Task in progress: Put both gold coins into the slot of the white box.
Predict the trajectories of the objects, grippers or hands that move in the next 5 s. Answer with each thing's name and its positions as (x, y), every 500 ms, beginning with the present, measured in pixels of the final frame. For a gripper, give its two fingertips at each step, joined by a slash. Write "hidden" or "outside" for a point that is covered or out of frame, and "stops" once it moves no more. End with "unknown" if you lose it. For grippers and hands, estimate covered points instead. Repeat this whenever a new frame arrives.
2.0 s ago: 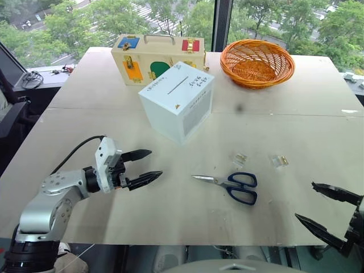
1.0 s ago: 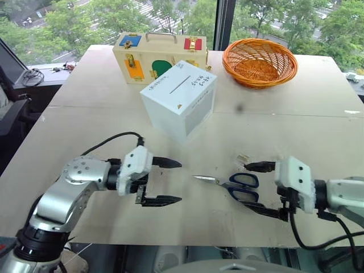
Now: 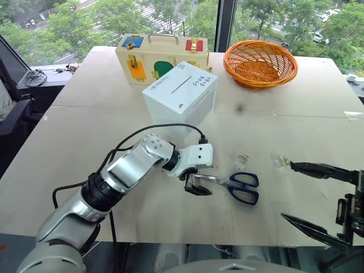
blue-handled scissors: (230, 186) (230, 186) (230, 186) (230, 187) (209, 184) (156, 171) (123, 135) stops
left gripper: (212, 167)/(212, 194) (216, 168)/(217, 193) (218, 169)/(219, 192) (218, 174)/(218, 189) (195, 179)/(194, 183) (138, 176)/(138, 181) (117, 141)/(119, 144) (152, 143)/(159, 164) (199, 149)/(202, 178) (211, 150)/(215, 179) (213, 147)/(219, 174)
right gripper: (289, 163)/(281, 213) (307, 147)/(304, 190) (321, 129)/(325, 170) (317, 133)/(325, 175) (317, 136)/(324, 179) (318, 131)/(324, 174) (309, 148)/(317, 195) (287, 149)/(278, 183) (293, 155)/(277, 165) (290, 156)/(277, 161) (287, 156)/(282, 160)

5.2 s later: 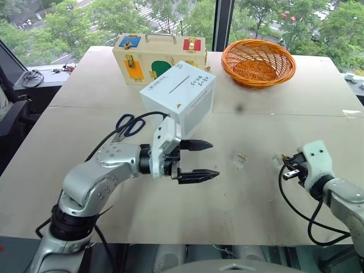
gold coin: (284, 158) (259, 145) (243, 145) (238, 145) (239, 147) (237, 153) (238, 153) (238, 153) (238, 153) (236, 147) (234, 140)
left gripper: (213, 146)/(220, 173) (230, 130)/(233, 147) (237, 139)/(237, 149) (238, 141)/(238, 150) (237, 140)/(237, 148) (234, 131)/(234, 140) (234, 146)/(234, 151) (233, 152)/(233, 157) (235, 150)/(235, 155) (233, 144)/(232, 148) (229, 138)/(229, 141)
right gripper: (286, 156)/(283, 159) (259, 143)/(256, 148) (244, 143)/(241, 148) (240, 142)/(237, 148) (240, 144)/(237, 149) (239, 150)/(235, 155) (239, 150)/(235, 155) (239, 150)/(235, 155) (238, 150)/(235, 156) (245, 144)/(237, 161) (253, 138)/(239, 167)

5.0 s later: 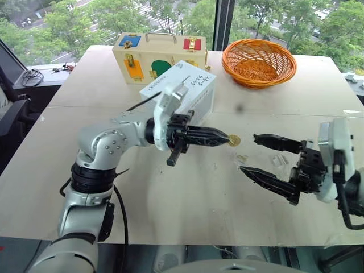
gold coin: (234, 140) (188, 66) (174, 73) (178, 79) (179, 79) hidden hidden hidden hidden hidden hidden
gold coin: (241, 158) (241, 158) (241, 158) (241, 158) (241, 158) (241, 158) (241, 158) (241, 158) (241, 157) (241, 155) (242, 150)
left gripper: (229, 137)/(229, 140) (186, 64)/(186, 68) (172, 70)/(173, 73) (176, 76)/(177, 79) (178, 77)/(179, 79) (185, 66)/(187, 69) (194, 111)/(197, 123) (194, 149)/(196, 166) (191, 152)/(193, 169) (191, 153)/(194, 170) (194, 151)/(197, 167)
right gripper: (254, 137)/(239, 167) (293, 106)/(274, 144) (294, 96)/(275, 137) (295, 93)/(276, 133) (302, 80)/(281, 122) (286, 99)/(267, 134) (258, 135)/(246, 154) (244, 150)/(239, 158) (242, 152)/(240, 157) (241, 152)/(240, 156) (241, 147)/(241, 151)

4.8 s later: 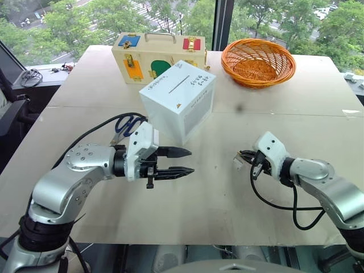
gold coin: (241, 154) (243, 143) (229, 134) (226, 134) (226, 133) (218, 119) (187, 74) (177, 77) (180, 80) (179, 81) (177, 82)
left gripper: (192, 154)/(195, 170) (197, 147)/(200, 162) (216, 129)/(217, 139) (226, 128)/(225, 138) (225, 130)/(225, 135) (217, 117)/(217, 120) (186, 73)/(187, 77) (177, 74)/(178, 78) (181, 77)/(181, 80) (180, 79)/(180, 82) (182, 72)/(184, 76)
right gripper: (240, 152)/(239, 156) (243, 140)/(242, 144) (231, 129)/(231, 135) (228, 129)/(228, 135) (228, 127)/(227, 135) (239, 124)/(235, 142) (278, 109)/(264, 147) (295, 95)/(277, 133) (293, 98)/(274, 135) (292, 100)/(272, 136) (291, 102)/(271, 137)

